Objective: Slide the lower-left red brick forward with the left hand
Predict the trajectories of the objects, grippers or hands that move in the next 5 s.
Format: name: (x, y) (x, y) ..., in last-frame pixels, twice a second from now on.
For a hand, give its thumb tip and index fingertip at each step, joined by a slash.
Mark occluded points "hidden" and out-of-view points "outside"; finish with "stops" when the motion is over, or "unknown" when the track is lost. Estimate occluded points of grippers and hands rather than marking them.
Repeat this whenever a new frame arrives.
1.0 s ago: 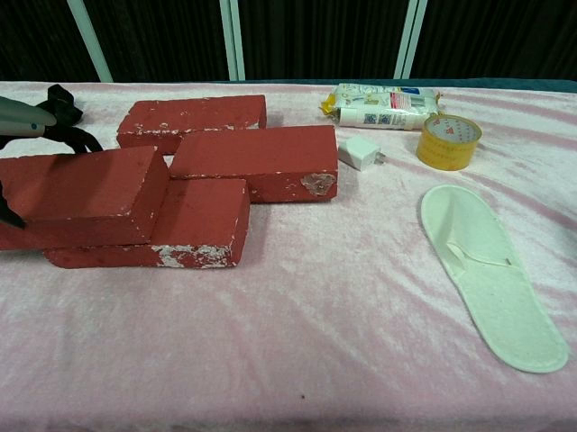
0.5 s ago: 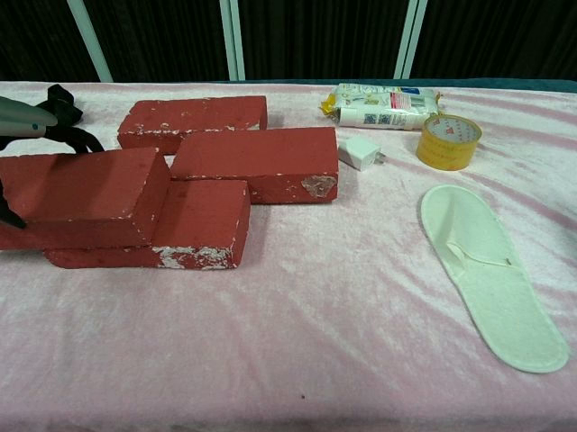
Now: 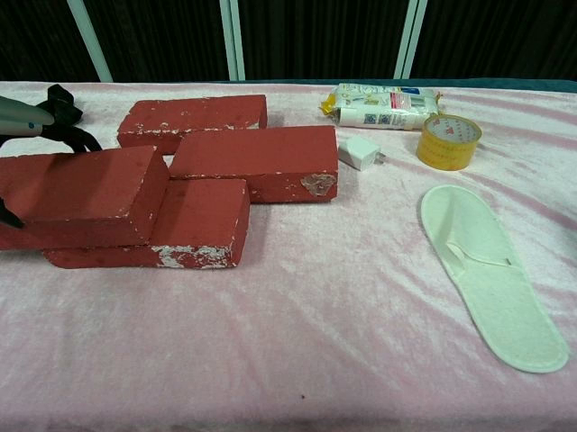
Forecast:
red brick: (68, 199) (71, 174) (78, 123) (91, 118) (79, 136) (72, 142) (77, 147) (87, 151) (90, 157) (94, 164) (94, 166)
left robot hand: (23, 226)/(103, 153) (27, 199)/(99, 129) (39, 143)/(92, 80) (70, 135)/(126, 79) (58, 151)/(114, 97) (48, 157)/(108, 104) (55, 163)/(115, 110) (68, 167)/(128, 115) (74, 172)/(134, 121) (81, 175)/(138, 123) (73, 172)/(132, 118)

